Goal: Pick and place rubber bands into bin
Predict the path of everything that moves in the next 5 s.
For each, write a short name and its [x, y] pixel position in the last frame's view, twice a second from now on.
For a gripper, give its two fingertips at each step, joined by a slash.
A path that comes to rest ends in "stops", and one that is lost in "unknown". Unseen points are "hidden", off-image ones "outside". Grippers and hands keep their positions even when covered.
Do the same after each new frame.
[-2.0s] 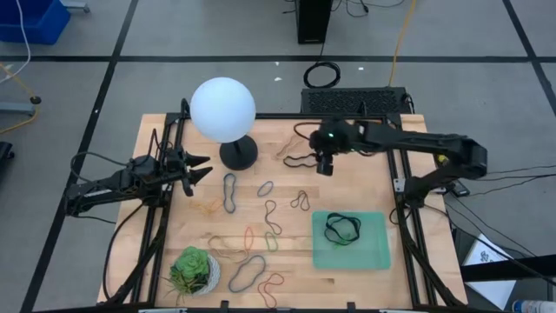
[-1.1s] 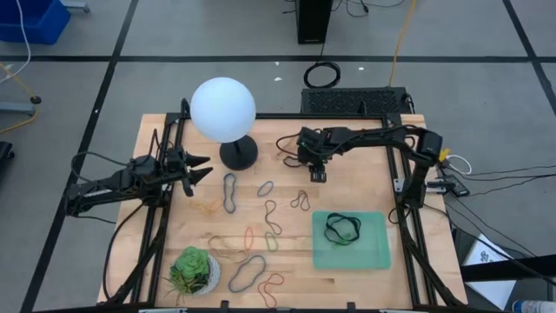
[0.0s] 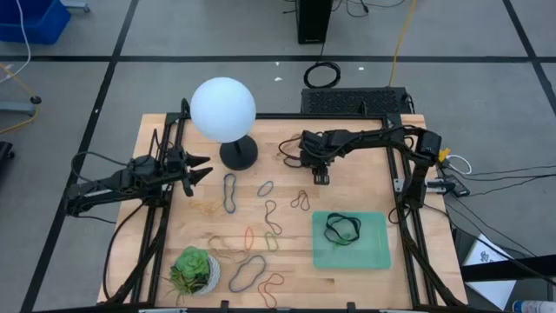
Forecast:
black rubber band: [301, 161] [301, 161] [301, 161] [306, 162] [312, 163] [325, 173] [330, 201] hidden hidden hidden hidden
robot's right gripper: [313, 171]/[313, 163] [311, 167]/[311, 165] [312, 166]/[312, 166] [306, 158]/[306, 158] [317, 153]/[317, 153] [338, 159]/[338, 159] [337, 194]/[337, 194] [340, 226]/[340, 226] [342, 240]/[342, 239] [341, 240]/[342, 240] [341, 241]/[343, 235]

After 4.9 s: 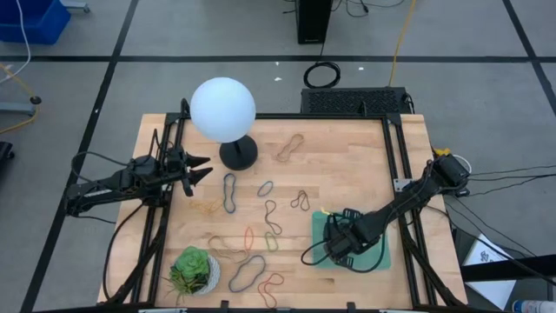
robot's right gripper: [340, 241]/[341, 236] [339, 234]/[341, 224] [325, 221]/[324, 210] [319, 213]/[317, 201] [312, 182]/[313, 171] [298, 156]/[298, 147] [284, 157]/[284, 149] [283, 160]/[283, 153] [282, 160]/[281, 153] [284, 160]/[284, 154] [287, 159]/[287, 158]

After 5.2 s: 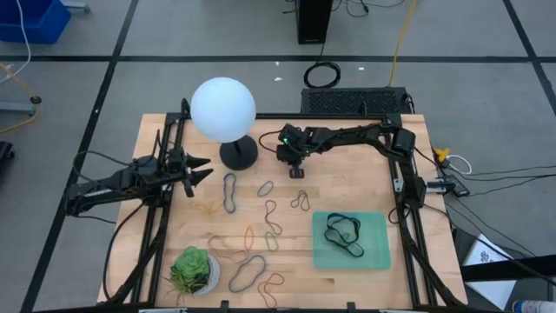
beige rubber band: hidden [291, 156] [320, 163] [329, 188] [338, 212] [343, 233] [338, 234] stops
robot's right gripper: [287, 159]/[287, 158] [286, 151]/[286, 151] [315, 158]/[315, 158] [337, 168]/[337, 168] [342, 211]/[342, 211] [345, 238]/[345, 238] [342, 243]/[342, 243] [341, 241]/[341, 241] [342, 240]/[342, 240] [342, 242]/[342, 239] [341, 245]/[342, 237]

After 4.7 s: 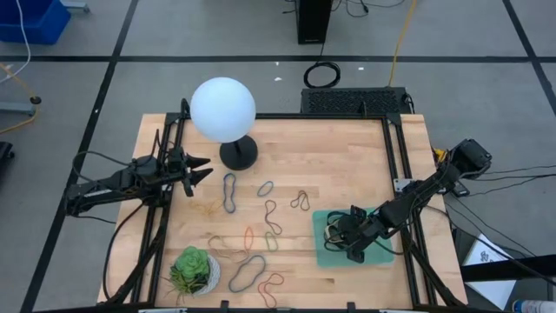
robot's right gripper: [342, 243]/[343, 238] [341, 242]/[341, 234] [337, 225]/[334, 215] [335, 217]/[332, 207] [330, 205]/[328, 195] [310, 182]/[310, 173] [297, 187]/[297, 179] [300, 190]/[300, 183] [300, 195]/[301, 188] stops

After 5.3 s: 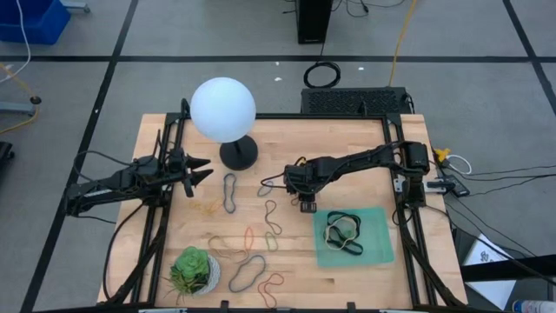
thin brown rubber band: [301, 201] [300, 200] [300, 198] [303, 189] [305, 181] [324, 215] [334, 232] stops
robot's right gripper: [306, 200]/[306, 194] [309, 200]/[309, 199] [307, 198]/[307, 198] [299, 183]/[299, 183] [304, 174]/[304, 174] [329, 212]/[329, 212] [345, 231]/[345, 231] [345, 235]/[345, 234] [346, 236]/[348, 227] [340, 216]/[344, 205] [332, 197]/[334, 186]

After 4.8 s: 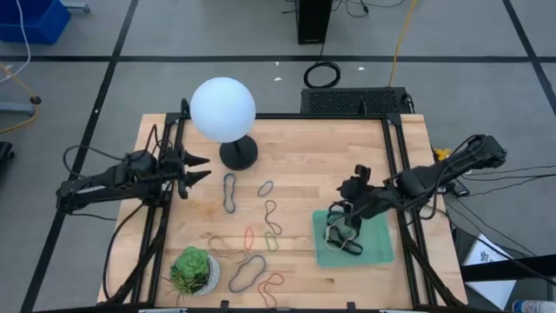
robot's left gripper: [210, 161]/[212, 172] [218, 176]/[219, 187] [210, 192]/[215, 202] [209, 202]/[214, 211] [206, 203]/[212, 212] [207, 205]/[213, 215] [207, 206]/[213, 215] [209, 207]/[212, 212] [211, 210]/[211, 210] [220, 210]/[220, 210] [244, 197]/[244, 197]
robot's right gripper: [334, 202]/[336, 190] [333, 191]/[336, 180] [331, 184]/[333, 173] [330, 183]/[332, 172] [327, 187]/[328, 176] [327, 187]/[328, 176] [327, 191]/[327, 181] stops

